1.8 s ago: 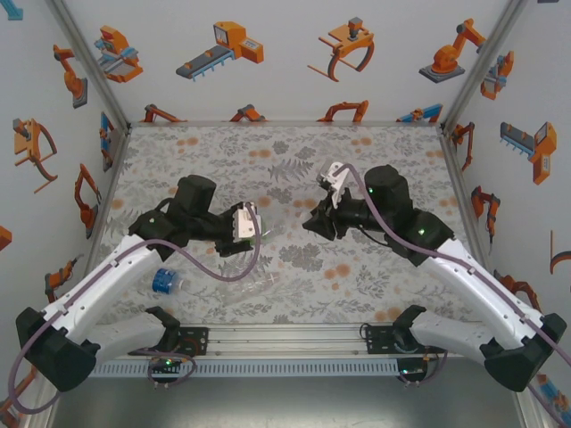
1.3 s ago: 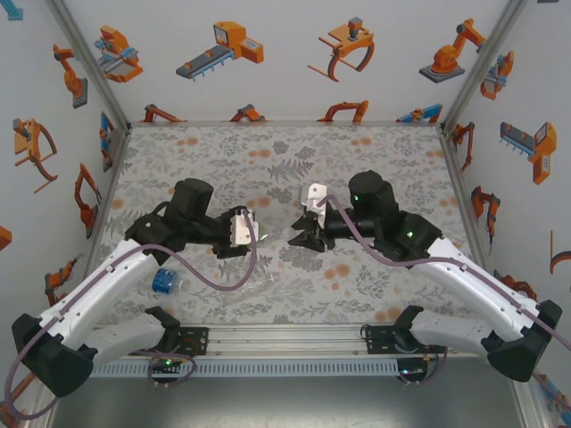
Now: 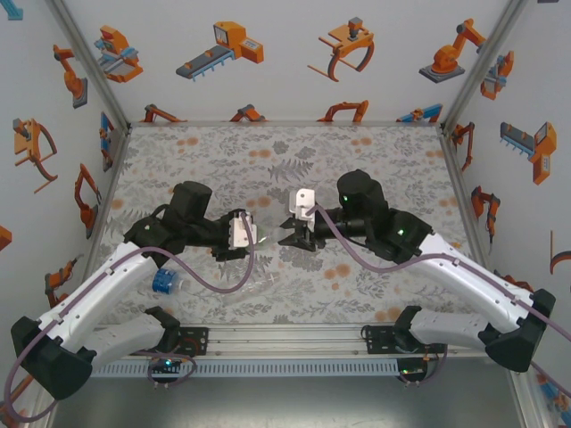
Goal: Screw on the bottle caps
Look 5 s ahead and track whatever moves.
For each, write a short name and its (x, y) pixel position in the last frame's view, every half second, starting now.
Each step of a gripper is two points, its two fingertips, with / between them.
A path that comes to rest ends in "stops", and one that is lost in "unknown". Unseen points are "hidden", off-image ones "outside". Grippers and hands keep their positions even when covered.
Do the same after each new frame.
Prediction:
green-labelled plastic bottle: (252, 235) (252, 241) (252, 244) (248, 242) (247, 230) (246, 226) (245, 223) (240, 214) (233, 201) stops
white bottle cap: (279, 235) (277, 241) (278, 245) (275, 241) hidden hidden hidden hidden (316, 259) stops
robot's left gripper: (259, 231)/(259, 251) (260, 237)/(258, 258) (264, 242)/(260, 263) (257, 239)/(256, 259) (254, 225)/(257, 245) (250, 221)/(254, 240) (258, 218)/(262, 236) (257, 211)/(262, 230) (242, 190)/(252, 206) stops
robot's right gripper: (274, 236)/(274, 222) (274, 248)/(272, 234) (278, 256)/(274, 241) (271, 238)/(273, 225) (278, 207)/(284, 207) (279, 201)/(284, 207) (290, 196)/(296, 201) (311, 206)/(320, 209) (311, 240)/(321, 240) stops

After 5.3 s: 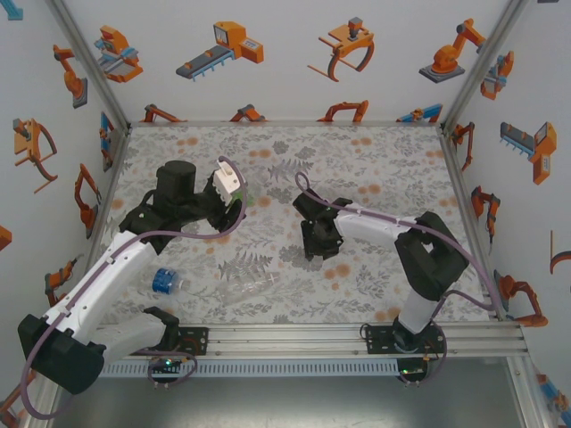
green-labelled plastic bottle: (233, 199) (234, 199) (235, 199) (236, 199) (236, 199) (236, 200) (244, 209) (253, 224) (255, 235) stops
white bottle cap: (316, 260) (317, 261) (317, 261) (317, 261) (317, 261) (317, 261) hidden (297, 231) (288, 235) (282, 235) (282, 235)
robot's left gripper: (242, 189)/(252, 205) (242, 190)/(252, 205) (242, 190)/(252, 205) (242, 190)/(252, 205) (243, 190)/(252, 206) (243, 190)/(253, 206) (249, 197)/(257, 215) (259, 222)/(260, 242) (261, 229)/(260, 250) stops
robot's right gripper: (309, 246)/(322, 245) (310, 247)/(322, 246) (310, 247)/(322, 246) (310, 246)/(322, 245) (310, 246)/(322, 245) (312, 247)/(321, 246) (305, 228)/(315, 226) (295, 222)/(300, 212) (284, 236)/(284, 222) (278, 235)/(279, 222) (279, 236)/(279, 223)

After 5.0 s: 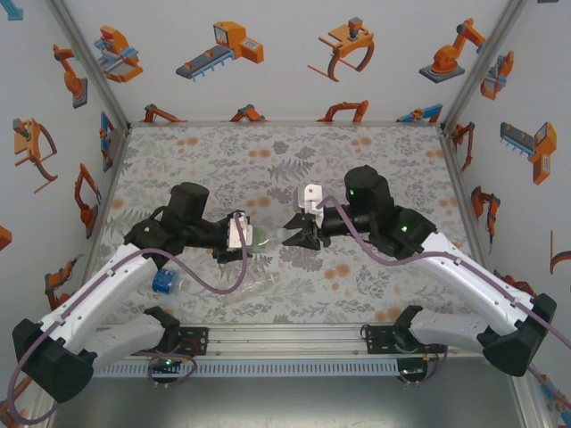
robot's right gripper: (279, 236)/(279, 223) (278, 237)/(278, 224) (276, 241)/(276, 227) (277, 252)/(274, 238) (271, 229)/(275, 220) (275, 217)/(281, 223) (286, 208)/(300, 198) (283, 241)/(282, 216) (277, 241)/(276, 228) (279, 212)/(285, 208) (286, 204)/(292, 208)

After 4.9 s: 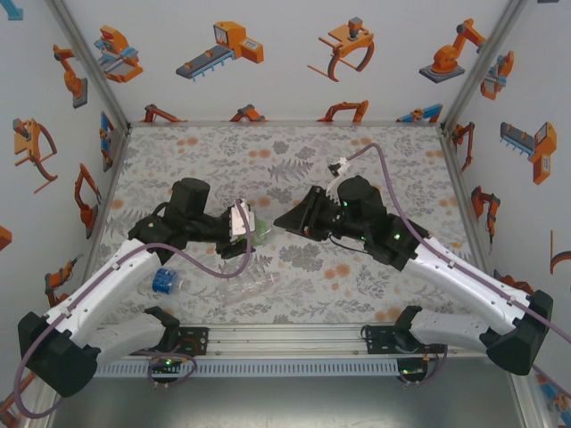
green-labelled plastic bottle: (257, 229) (258, 232) (260, 236) (259, 235) (258, 233) (257, 231) (253, 227) (250, 224) (260, 218) (291, 200) (320, 176)
robot's left gripper: (262, 225)/(263, 245) (265, 227)/(265, 247) (266, 232)/(264, 252) (266, 232)/(264, 253) (265, 234)/(263, 254) (261, 227)/(262, 247) (260, 220)/(262, 239) (259, 218)/(262, 237) (258, 216)/(262, 239) (238, 188)/(254, 220) (213, 173)/(240, 190)
robot's right gripper: (285, 206)/(292, 210) (284, 205)/(296, 196) (279, 237)/(280, 214) (276, 236)/(276, 219) (274, 232)/(275, 220) (281, 211)/(288, 209) (284, 196)/(295, 200) (276, 199)/(285, 204) (279, 200)/(285, 204) (309, 173)/(318, 176) (330, 147)/(341, 147)

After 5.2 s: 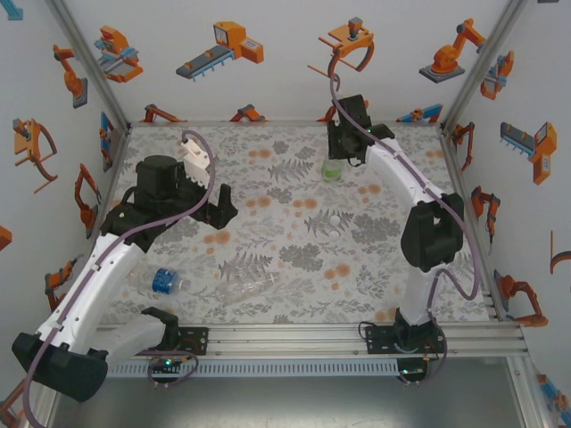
clear plastic bottle: (248, 287) (248, 287) (248, 287) (248, 287) (248, 287) (252, 287) (256, 268) (255, 261) (254, 259) stops
robot's left gripper: (211, 181)/(238, 196) (211, 186)/(238, 200) (202, 188)/(232, 198) (223, 212)/(251, 224) (239, 256)/(266, 269) (249, 274)/(268, 282) (257, 244)/(279, 251) (252, 258)/(275, 265) (250, 256)/(274, 263) (254, 253)/(274, 258) (251, 257)/(269, 262)
robot's right gripper: (332, 140)/(342, 139) (328, 140)/(343, 139) (327, 134)/(345, 132) (316, 141)/(335, 137) (319, 171)/(337, 168) (320, 180)/(337, 178) stops

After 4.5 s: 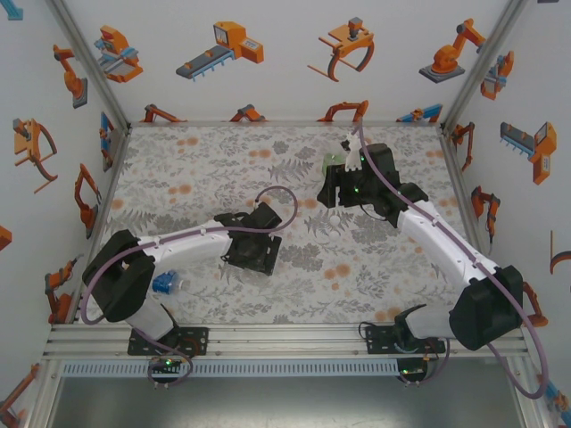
clear plastic bottle: (252, 255) (253, 255) (248, 244) (236, 209) (243, 219) (243, 229) stops
robot's left gripper: (254, 253)/(274, 258) (251, 257)/(269, 262) (246, 248)/(262, 254) (241, 205)/(255, 216) (251, 214)/(258, 233) (250, 221)/(255, 241) (251, 219)/(256, 239) stops
robot's right gripper: (321, 182)/(338, 180) (321, 183)/(338, 181) (321, 185)/(337, 183) (328, 203)/(344, 203) (334, 213)/(348, 214) (330, 208)/(342, 209) (330, 207)/(341, 207) (326, 207)/(335, 207) (298, 246)/(308, 243) (297, 252)/(309, 249) (295, 250)/(307, 248)

